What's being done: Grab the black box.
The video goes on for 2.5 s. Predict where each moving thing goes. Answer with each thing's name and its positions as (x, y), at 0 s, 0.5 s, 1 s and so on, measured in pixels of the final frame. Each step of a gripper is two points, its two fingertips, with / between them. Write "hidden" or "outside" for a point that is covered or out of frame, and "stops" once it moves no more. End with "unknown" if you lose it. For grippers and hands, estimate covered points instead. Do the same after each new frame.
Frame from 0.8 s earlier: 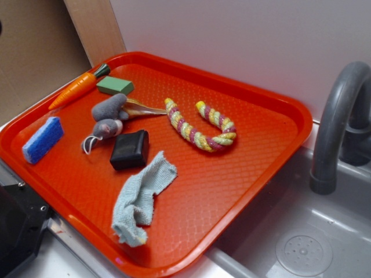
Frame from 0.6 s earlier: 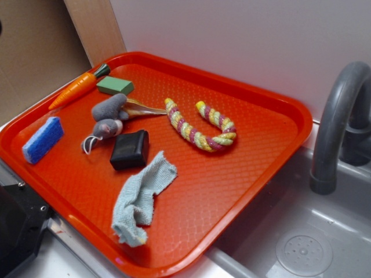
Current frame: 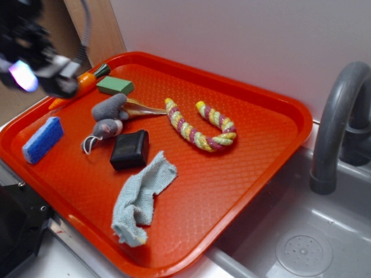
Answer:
black box: (130, 150) (132, 148) (141, 139) (148, 131) hidden hidden
multicolored twisted rope: (201, 127) (202, 127) (205, 124) (208, 122) stops
gray plush animal: (107, 120) (107, 119) (107, 117) (107, 113) (105, 107) (104, 103)
tan pointed seashell: (137, 108) (137, 108) hidden hidden hidden (129, 105)
robot's right gripper: (30, 84)/(63, 89) (79, 147)/(120, 131) (123, 153)/(164, 144) (137, 135)/(174, 132) (85, 60)/(110, 64) outside

